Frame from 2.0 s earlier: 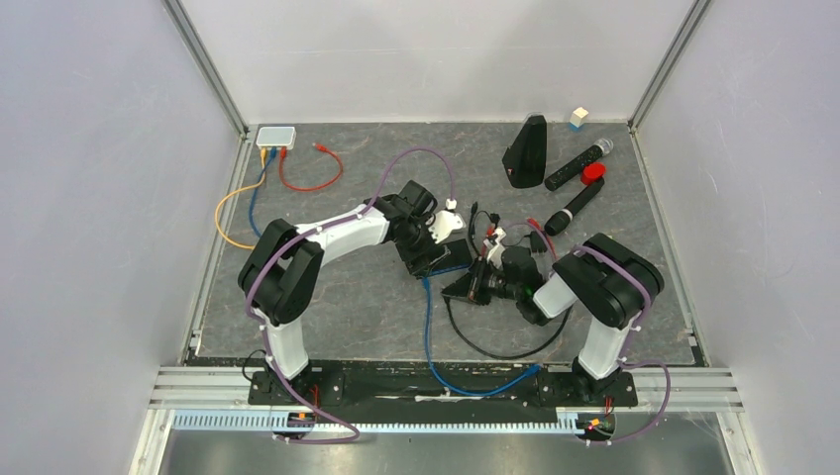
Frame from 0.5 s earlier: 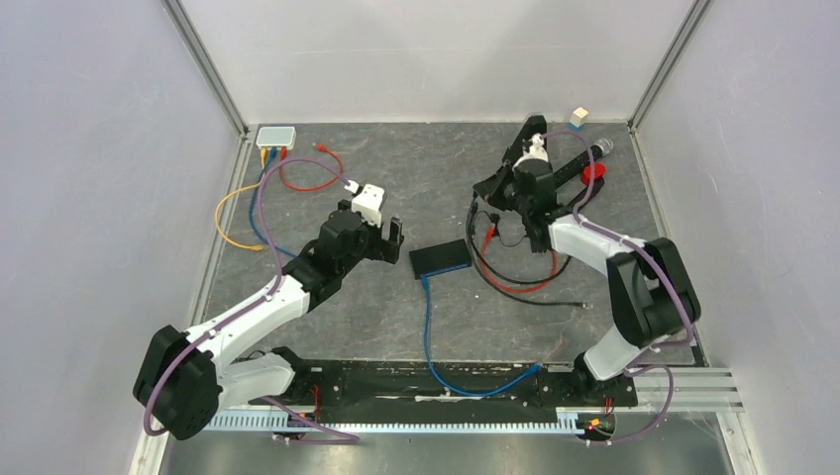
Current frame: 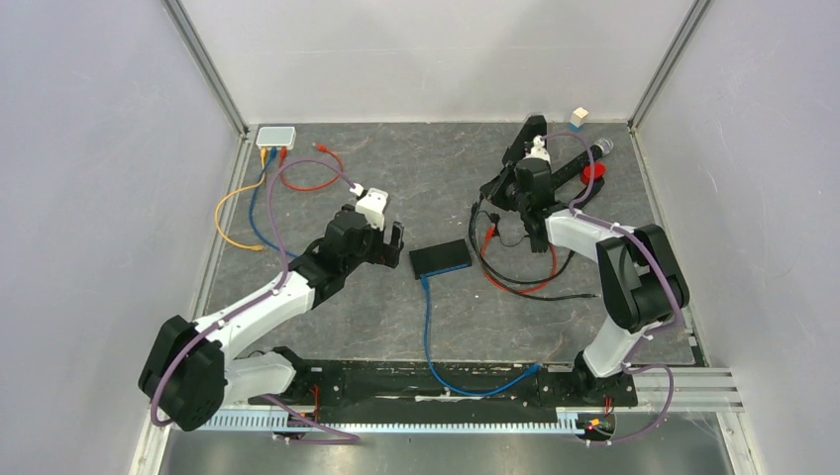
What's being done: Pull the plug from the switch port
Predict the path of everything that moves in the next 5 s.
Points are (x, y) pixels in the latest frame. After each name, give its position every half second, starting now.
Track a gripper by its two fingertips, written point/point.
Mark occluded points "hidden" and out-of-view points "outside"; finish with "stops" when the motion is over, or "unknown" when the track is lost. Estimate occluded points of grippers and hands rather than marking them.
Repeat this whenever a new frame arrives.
robot's left gripper: (369, 231)/(401, 242) (377, 245)/(407, 252) (394, 249)/(419, 254) (403, 257)/(424, 256) (410, 256)/(423, 254) stops
robot's right gripper: (484, 188)/(486, 189) (483, 190)/(498, 196) (465, 256)/(479, 260) (441, 280)/(453, 283) (428, 278)/(437, 283) (423, 278)/(431, 283) (424, 273)/(428, 277) (425, 277)/(429, 281) (424, 274)/(427, 276) stops

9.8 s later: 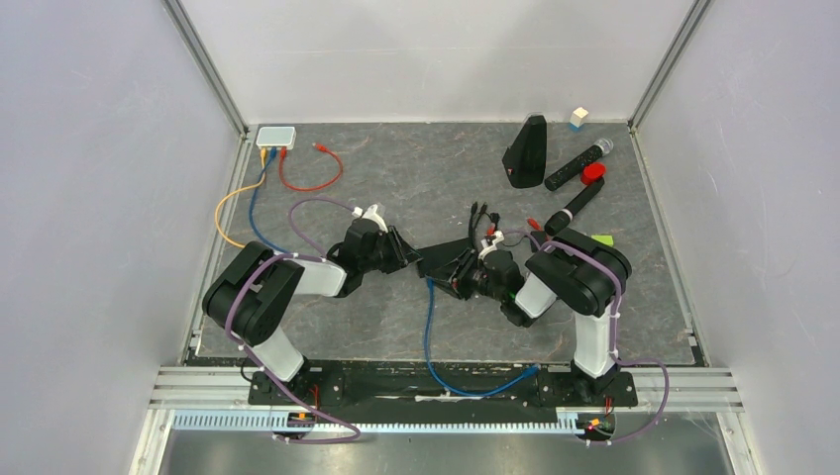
long blue ethernet cable: (458, 354) (458, 354) (457, 349) (489, 363) (492, 340) (486, 297) (520, 262) (548, 279) stops
robot's left gripper: (416, 259)/(421, 256) (416, 258)/(421, 256) (411, 251)/(416, 248) (409, 254)/(419, 249) (385, 262)/(408, 254) (371, 263)/(396, 254) (370, 269)/(396, 260) (373, 270)/(399, 261) (375, 269)/(401, 261) (383, 266)/(409, 259) (390, 259)/(416, 253)
robot's right gripper: (428, 274)/(432, 279) (429, 275)/(429, 276) (423, 273)/(423, 273) (431, 308)/(431, 308) (443, 273)/(443, 273) (473, 205)/(474, 205) (518, 174)/(518, 174) (523, 187)/(523, 187) (501, 189)/(501, 189) (505, 190)/(523, 196) (479, 208)/(499, 208)

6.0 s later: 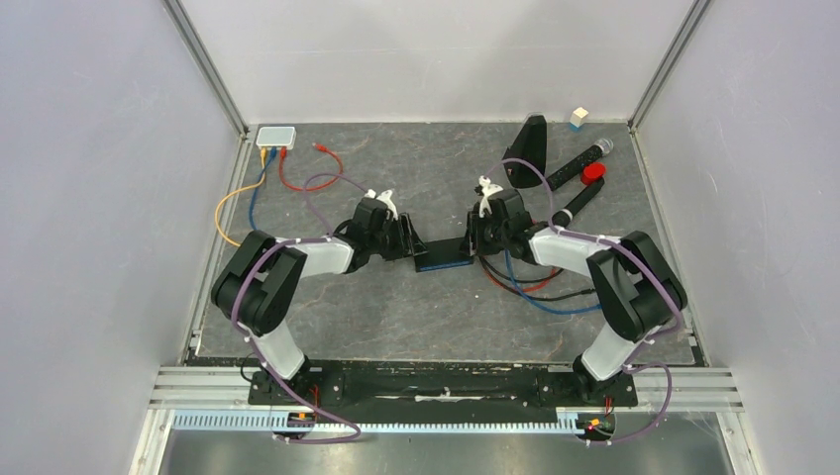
black network switch: (444, 255) (455, 261) (467, 265) stops
black ethernet cable: (513, 269) (524, 268) (534, 266) stops
black ethernet cable: (517, 258) (525, 255) (534, 252) stops
robot's left gripper: (414, 252)/(427, 249) (434, 259)/(446, 258) (427, 259)/(447, 256) (391, 240)/(417, 237) (388, 251)/(413, 248) (387, 253)/(412, 250) (350, 221)/(382, 213) (249, 209)/(277, 189) (245, 220)/(271, 205) (250, 235)/(266, 225) (261, 236)/(264, 234)
robot's right gripper: (461, 249)/(470, 247) (484, 260)/(494, 260) (487, 258)/(507, 258) (475, 259)/(495, 257) (454, 240)/(473, 236) (463, 255)/(483, 251) (457, 249)/(477, 244) (453, 255)/(472, 249) (450, 262)/(469, 256) stops

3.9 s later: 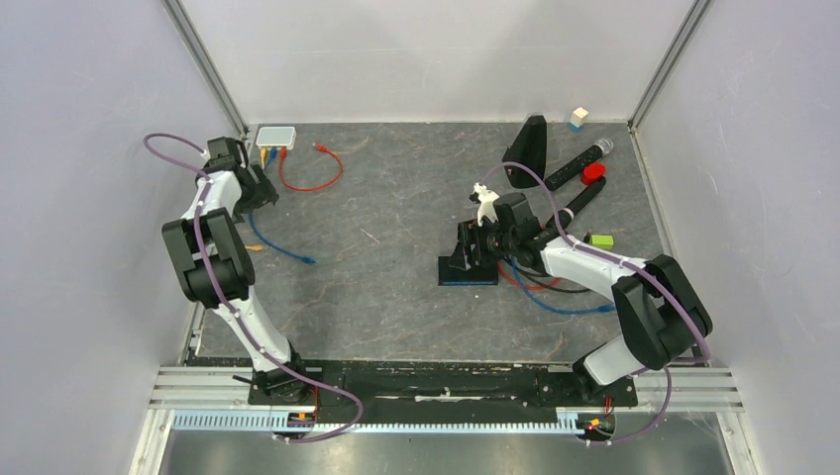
white network switch: (276, 136) (276, 136) (276, 136) (276, 145) (288, 164) (292, 169) (292, 169) (292, 169) (292, 169) (312, 178) (348, 204)
yellow ethernet cable: (240, 206) (240, 206) (240, 206) (256, 215) (290, 239) (299, 245) (304, 245) (310, 244) (316, 243) (323, 252) (323, 289)
blue ethernet cable: (270, 217) (270, 217) (272, 217) (295, 227) (329, 245) (342, 239) (344, 236) (344, 236) (345, 236) (355, 246) (367, 274)
red ethernet cable: (312, 169) (312, 169) (312, 169) (324, 162) (342, 173) (348, 179) (348, 180) (348, 181) (350, 189) (360, 215) (384, 254)
robot's left gripper: (244, 219)/(272, 203) (248, 234)/(266, 224) (259, 235)/(262, 233) (294, 242)/(294, 242) (332, 267)/(334, 266) (325, 264)/(348, 254) (277, 218)/(303, 202) (297, 251)/(319, 234) (310, 262)/(325, 250) (314, 265)/(323, 257) (301, 275)/(324, 257)
robot's right gripper: (450, 262)/(469, 256) (449, 263)/(467, 258) (448, 264)/(466, 259) (448, 270)/(466, 265) (449, 271)/(466, 266) (438, 254)/(457, 247) (385, 218)/(405, 208) (347, 200)/(368, 185) (340, 222)/(357, 204) (353, 247)/(364, 231) (373, 299)/(382, 280)

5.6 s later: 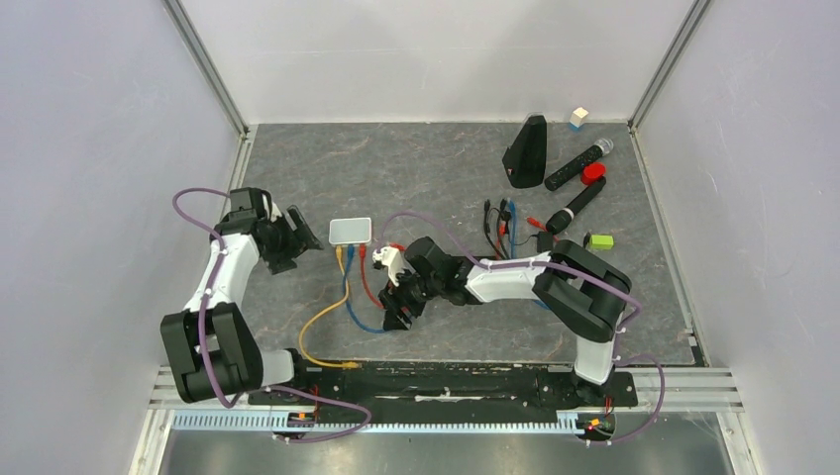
black network switch: (467, 270) (467, 270) (467, 270) (468, 271) (469, 271) (481, 272) (499, 273) stops
long blue ethernet cable: (539, 279) (539, 279) (539, 279) (540, 279) (541, 279) (547, 280) (557, 281) stops
black ethernet cable: (534, 266) (534, 266) (534, 266) (535, 266) (535, 266) (542, 265) (554, 262) stops
black ethernet cable: (534, 252) (534, 252) (534, 252) (534, 252) (534, 252) (541, 249) (551, 244) stops
red ethernet cable: (532, 257) (532, 257) (532, 257) (532, 257) (532, 257) (539, 257) (551, 257) stops
white network switch: (350, 231) (350, 231) (350, 231) (355, 234) (359, 236) (361, 237) (361, 237) (364, 237) (368, 236) (380, 243) (382, 244)
blue ethernet cable: (378, 303) (375, 313) (375, 315) (375, 319) (375, 322) (375, 324) (375, 324) (377, 324) (379, 324) (401, 333) (402, 333)
red ethernet cable: (389, 277) (395, 282) (395, 282) (399, 286) (403, 291) (404, 293) (404, 293) (406, 291) (409, 289) (427, 289) (428, 290)
robot's left gripper: (297, 264)/(321, 246) (298, 262)/(322, 245) (304, 258)/(326, 240) (306, 257)/(328, 239) (314, 256)/(336, 239) (315, 256)/(338, 238) (328, 254)/(351, 239) (333, 251)/(355, 237) (351, 252)/(366, 244) (367, 279)/(381, 271) (350, 260)/(374, 249)
robot's right gripper: (385, 328)/(393, 308) (383, 292)/(397, 272) (394, 280)/(411, 267) (411, 311)/(424, 296) (411, 331)/(423, 313) (414, 280)/(432, 265) (438, 281)/(457, 269) (404, 256)/(424, 246) (376, 248)/(392, 242) (399, 275)/(414, 269) (421, 269)/(439, 258)

